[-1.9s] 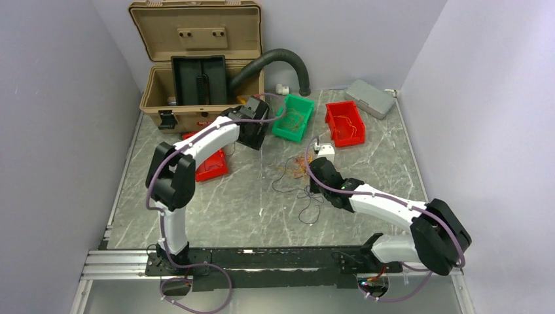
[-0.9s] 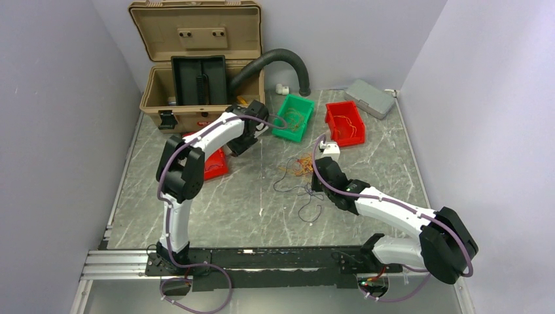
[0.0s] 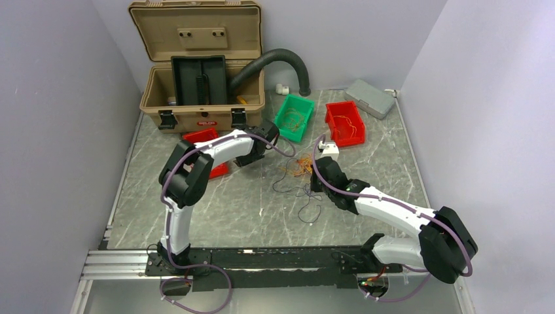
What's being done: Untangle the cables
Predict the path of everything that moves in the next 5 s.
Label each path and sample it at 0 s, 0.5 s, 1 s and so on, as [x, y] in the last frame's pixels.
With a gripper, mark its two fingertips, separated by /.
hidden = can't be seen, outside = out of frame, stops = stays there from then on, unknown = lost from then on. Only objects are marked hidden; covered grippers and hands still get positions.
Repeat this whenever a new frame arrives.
tangled cable bundle: [299, 183] [299, 183] [299, 183] [299, 183] [299, 183] [297, 183] [281, 185] [269, 186] stops
orange cable: [302, 167] [302, 167] [302, 167] [302, 167] [301, 167] [299, 167] [281, 171] [270, 176] [274, 176] stops
purple cable: [301, 195] [301, 195] [301, 195] [301, 195] [301, 195] [299, 194] [285, 196] [273, 199] stops
yellow cable: [301, 167] [301, 167] [301, 167] [301, 167] [301, 167] [299, 167] [280, 171] [266, 176] stops
robot's left gripper: [231, 150]/[235, 160] [223, 154]/[225, 161] [226, 155]/[226, 155] [214, 148]/[214, 148] [197, 161]/[197, 161] [202, 152]/[204, 152] [194, 145]/[220, 146] [235, 170]/[256, 177] [263, 175]/[275, 181] [256, 181]/[256, 181] [261, 174]/[261, 174]
robot's right gripper: [312, 178]/[312, 178] [312, 178]/[312, 178] [312, 178]/[313, 178] [311, 178]/[312, 178] [311, 178]/[311, 178] [311, 178]/[311, 178] [280, 174]/[292, 170] [288, 182]/[301, 178] [289, 184]/[295, 183] [313, 163]/[313, 163] [289, 174]/[306, 172]

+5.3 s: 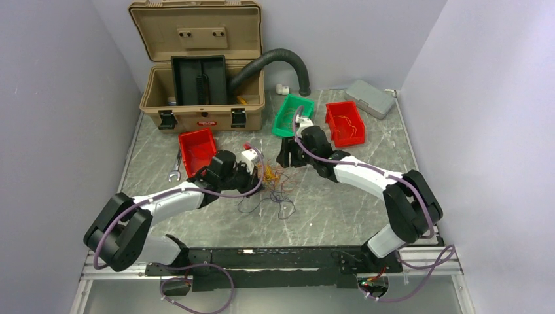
tangled cable bundle: [268, 187] [268, 188] [268, 188] [269, 188] [263, 182] [245, 174] [249, 176] [263, 175] [263, 173] [255, 176] [244, 181]
orange cable: [276, 178] [276, 179] [276, 180] [277, 180] [288, 172] [300, 163] [287, 175] [278, 168] [275, 168] [325, 162] [396, 154]
purple cable: [271, 200] [271, 200] [271, 200] [271, 200] [269, 196] [250, 188] [250, 191] [259, 191] [260, 189] [257, 187] [252, 184]
yellow cable: [269, 176] [269, 177] [269, 178] [272, 179] [256, 169] [230, 158] [247, 165] [264, 162] [265, 159] [250, 165] [231, 175]
robot's left gripper: [265, 187]/[265, 187] [262, 184]/[270, 193] [253, 159]/[268, 163] [262, 171]/[272, 169] [252, 166]/[252, 166] [226, 153]/[226, 153] [253, 162]/[253, 162] [261, 160]/[261, 160] [261, 155]/[261, 155] [244, 153]/[244, 153] [220, 170]/[220, 170]
robot's right gripper: [277, 160]/[290, 157] [277, 164]/[284, 163] [286, 164]/[286, 164] [283, 165]/[283, 165] [318, 154]/[318, 154] [390, 163]/[390, 163] [351, 159]/[372, 168] [281, 194]/[292, 182] [269, 189]/[277, 179] [295, 164]/[295, 164] [402, 142]/[402, 142]

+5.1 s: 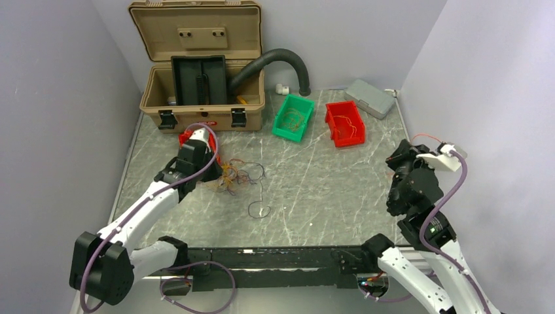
tangled cable bundle: [243, 182] [256, 185] stops
orange cable: [407, 153] [343, 150] [322, 88] [303, 71] [301, 77] [298, 87] [295, 96] [294, 115] [294, 120] stops
purple cable: [251, 183] [262, 189] stops
yellow cable: [228, 176] [250, 180] [254, 184] stops
robot's left gripper: [222, 170]/[222, 170] [247, 175]/[247, 175] [252, 178]/[252, 178] stops
robot's right gripper: [404, 139]/[404, 139] [351, 113]/[351, 113] [305, 58]/[305, 58] [298, 40]/[298, 40] [300, 41]/[300, 41] [299, 62]/[300, 62] [293, 70]/[294, 70] [287, 106]/[288, 106] [289, 127]/[290, 127] [289, 123]/[294, 122] [284, 117]/[306, 112]

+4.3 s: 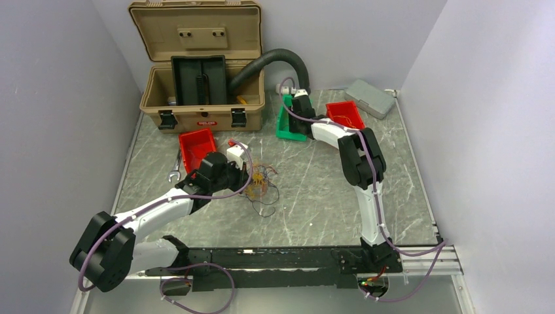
tangled cable bundle: [259, 187] [259, 187] [259, 187] [259, 187] [259, 187] [258, 187] [265, 177] [278, 173] [281, 174] [276, 179] [271, 180]
purple cable: [263, 191] [263, 191] [263, 191] [263, 191] [263, 191] [262, 191] [281, 179] [324, 167] [328, 171] [323, 177] [327, 177]
yellow cable: [257, 183] [257, 183] [257, 183] [257, 183] [256, 182] [253, 182] [247, 175] [240, 174] [243, 177] [243, 177] [237, 175]
robot's left gripper: [253, 180]/[253, 180] [253, 179]/[253, 179] [252, 180]/[252, 180] [252, 179]/[252, 179] [250, 178]/[250, 178] [248, 181]/[248, 181] [234, 172]/[234, 172] [226, 171]/[226, 171] [231, 174]/[231, 174] stops
robot's right gripper: [290, 127]/[292, 127] [283, 111]/[303, 108] [287, 146]/[307, 140] [277, 182]/[293, 175] [269, 191]/[283, 185] [271, 184]/[272, 183] [307, 170]/[308, 170] [368, 160]/[368, 161] [353, 164]/[353, 164] [336, 166]/[352, 171] [338, 170]/[350, 175]

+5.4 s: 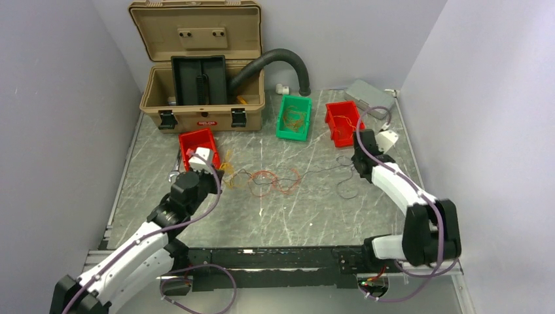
tangled cable bundle: [265, 179] [265, 176] [272, 179] [277, 189] [273, 192] stops
purple cable: [337, 176] [365, 144] [345, 122] [300, 124] [259, 133] [222, 142] [202, 149] stops
yellow cable: [228, 171] [239, 178] [259, 189] [275, 205] stops
robot's left gripper: [223, 171]/[223, 171] [229, 176]/[229, 176] [256, 185]/[256, 185] [253, 182]/[269, 197] [198, 170]/[225, 173] [168, 170]/[197, 171] [174, 169]/[203, 173] [180, 167]/[210, 172] [234, 182]/[257, 191] [247, 188]/[267, 196] [245, 194]/[265, 202]
robot's right gripper: [365, 159]/[365, 159] [398, 137]/[398, 138] [357, 114]/[357, 114] [308, 116]/[308, 116] [260, 120]/[261, 120] [218, 128]/[218, 128] [196, 134]/[197, 133] [213, 151]/[228, 141] [285, 158]/[303, 153] [293, 190]/[310, 186] [278, 199]/[295, 193]

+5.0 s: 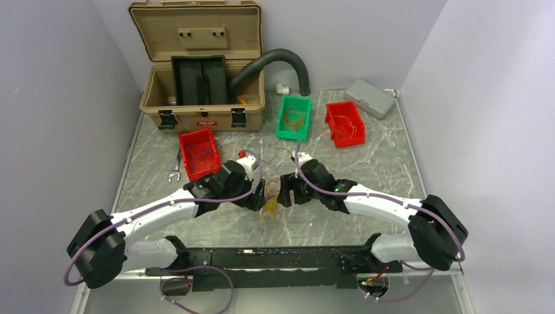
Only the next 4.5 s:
tangled cable bundle: [272, 193] [272, 193] [272, 193] [272, 193] [272, 192] [272, 189] [271, 180] [274, 180] stops
yellow cable: [271, 206] [270, 206] [272, 204] [273, 203] [274, 202] [274, 197] [280, 181] [306, 164] [323, 122] [338, 85]
robot's left gripper: [246, 194]/[265, 202] [246, 196]/[263, 202] [247, 190]/[262, 195] [267, 200]/[276, 205] [271, 200]/[271, 200] [265, 193]/[265, 193] [250, 177]/[250, 177] [243, 184]/[257, 188] [262, 161]/[280, 171] [273, 172]/[282, 175]
robot's right gripper: [278, 199]/[294, 193] [273, 200]/[288, 195] [281, 183]/[299, 179] [281, 187]/[292, 185] [277, 190]/[286, 188] [285, 187]/[285, 187] [315, 169]/[315, 169] [336, 150]/[336, 150] [320, 103]/[320, 103] [370, 50]/[370, 50]

